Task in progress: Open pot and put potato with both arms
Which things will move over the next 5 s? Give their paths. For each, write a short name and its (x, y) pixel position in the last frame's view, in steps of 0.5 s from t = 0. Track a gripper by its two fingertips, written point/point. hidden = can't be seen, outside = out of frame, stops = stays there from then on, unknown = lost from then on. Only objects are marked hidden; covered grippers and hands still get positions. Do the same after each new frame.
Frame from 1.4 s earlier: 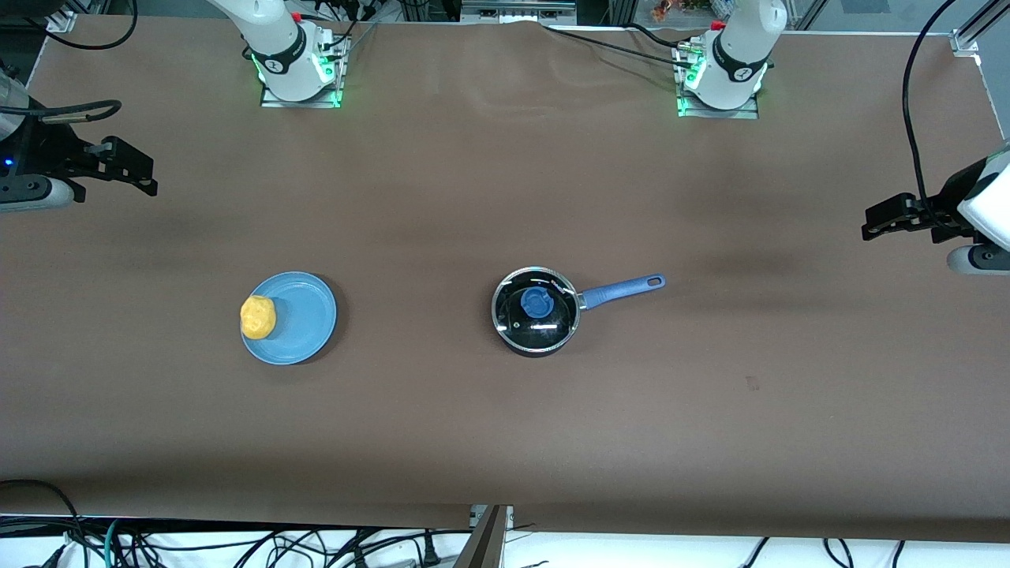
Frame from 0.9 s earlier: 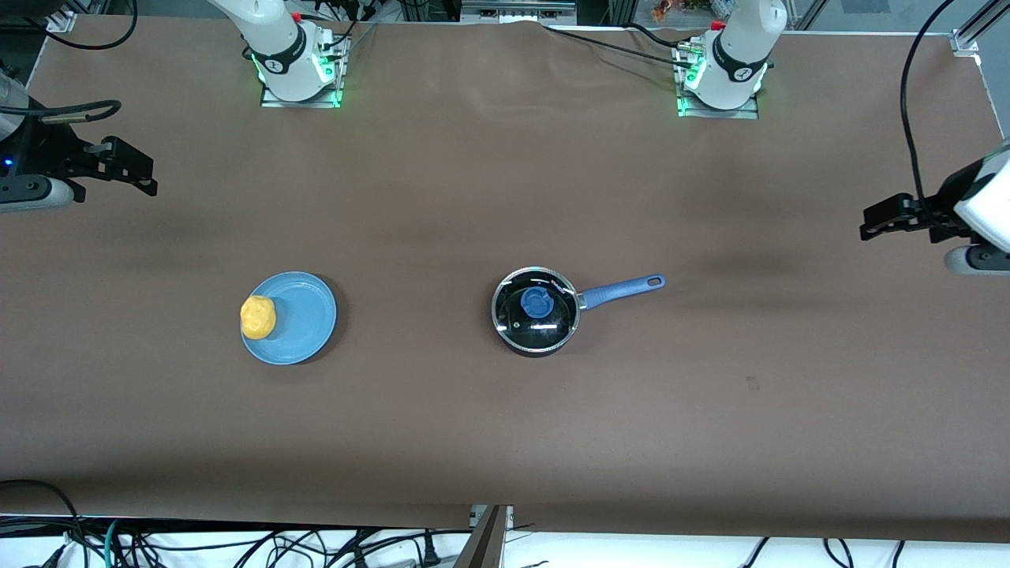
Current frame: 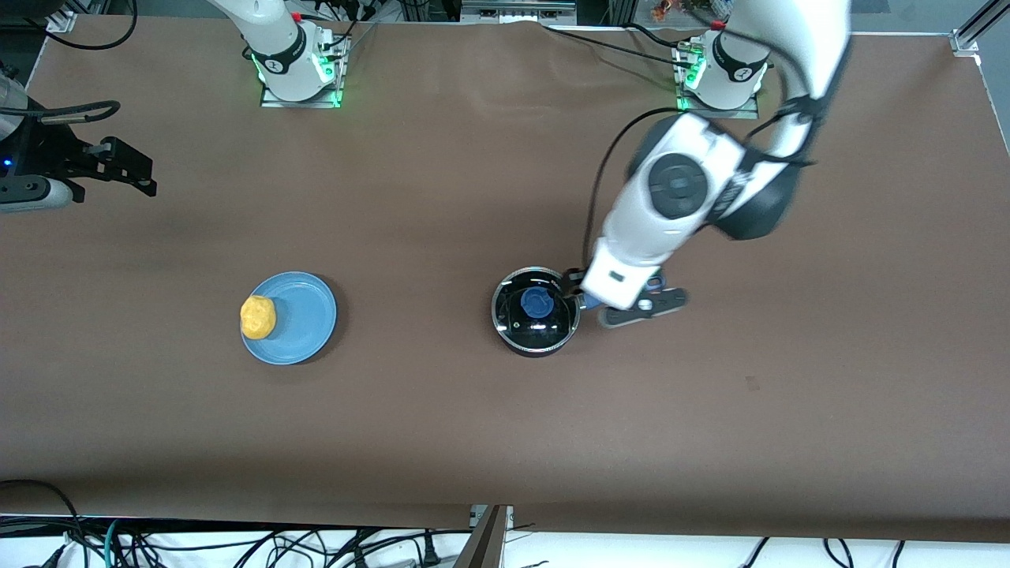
yellow potato: (257, 317) (257, 317) (257, 317) (257, 317) (257, 317) (263, 316) (281, 311) (335, 304) (457, 294) (537, 300) (547, 321)
glass lid with blue knob: (535, 308) (535, 308) (535, 308) (535, 308) (535, 308) (569, 314) (672, 333) (770, 341) (848, 327) (832, 316) (830, 317)
robot's left gripper: (570, 295)/(617, 282) (524, 308)/(569, 296) (518, 309)/(562, 298) (518, 308)/(560, 298) (523, 308)/(553, 301) (525, 315)/(556, 306) (604, 339)/(638, 335) (795, 337)/(830, 344) (843, 323)/(875, 330) (829, 311)/(858, 318) (838, 309)/(882, 318)
robot's right gripper: (86, 197)/(152, 191) (93, 203)/(157, 198) (174, 270)/(227, 265) (211, 321)/(258, 315) (228, 325)/(272, 320) (240, 323)/(274, 319) (247, 324)/(274, 321) (311, 306)/(340, 309) (449, 294)/(473, 306) (521, 297)/(544, 313) (448, 309)/(483, 334)

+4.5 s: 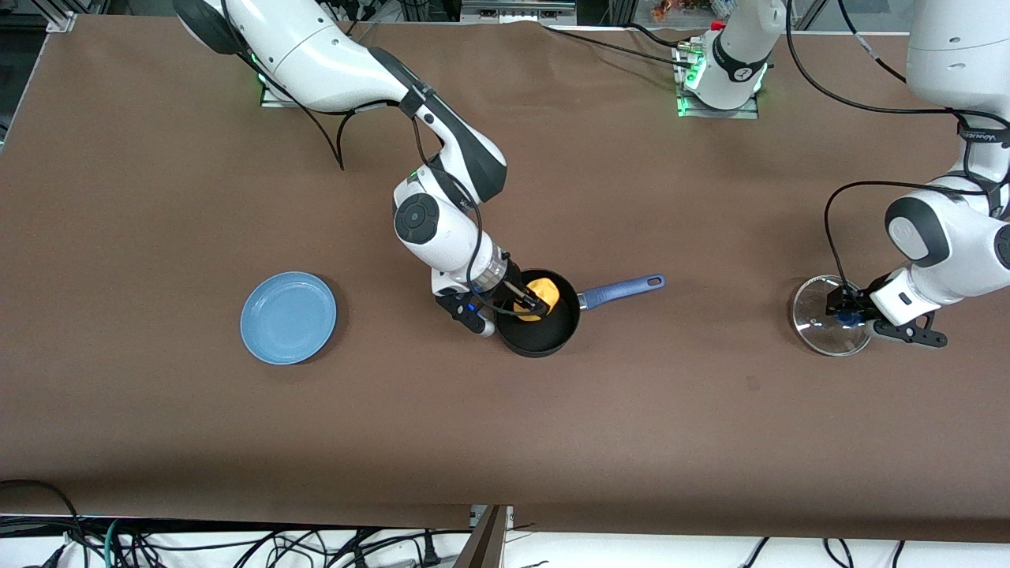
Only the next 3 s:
yellow potato: (537, 298) (548, 322) (538, 312) (529, 303) stops
robot's left gripper: (830, 312)/(859, 318) (836, 310)/(879, 319) (866, 273)/(923, 276) (879, 242)/(942, 245) (868, 232)/(930, 236) stops
robot's right gripper: (522, 297)/(544, 312) (459, 308)/(494, 333) (288, 287)/(338, 300) (166, 200)/(220, 205) (136, 170)/(196, 172) (127, 170)/(189, 172) (126, 170)/(188, 171)

